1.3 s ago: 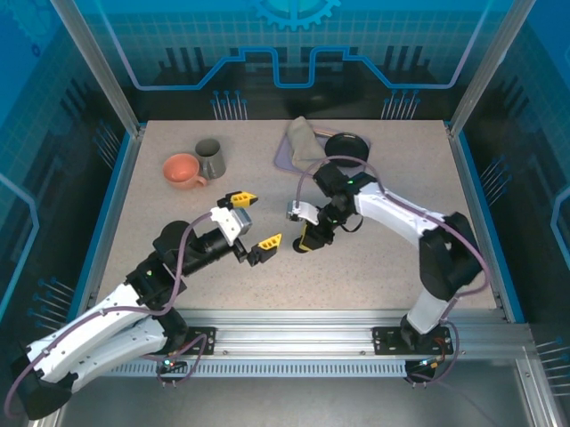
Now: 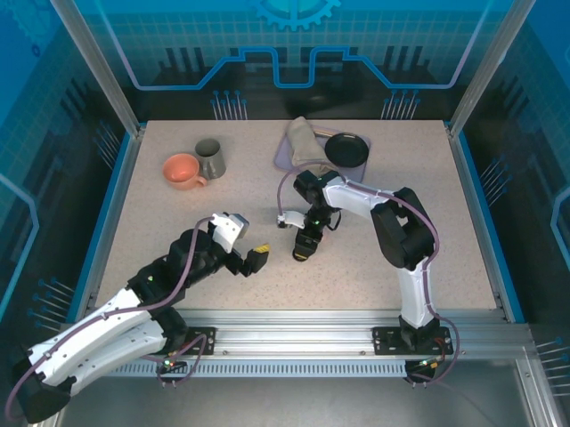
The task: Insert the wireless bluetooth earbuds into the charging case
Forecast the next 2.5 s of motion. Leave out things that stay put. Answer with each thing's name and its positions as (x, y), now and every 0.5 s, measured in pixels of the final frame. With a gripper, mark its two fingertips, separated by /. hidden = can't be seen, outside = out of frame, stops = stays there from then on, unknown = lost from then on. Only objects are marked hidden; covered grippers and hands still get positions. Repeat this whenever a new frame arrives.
robot's left gripper: (240, 223)/(267, 246) (240, 214)/(268, 235) (209, 203)/(241, 208) (196, 203)/(227, 206) (192, 201)/(220, 204) (192, 200)/(220, 201)
robot's right gripper: (299, 256)/(301, 245) (310, 230)/(319, 207) (364, 211)/(392, 198) (378, 212)/(408, 211) (369, 204)/(398, 200) (367, 200)/(396, 195)

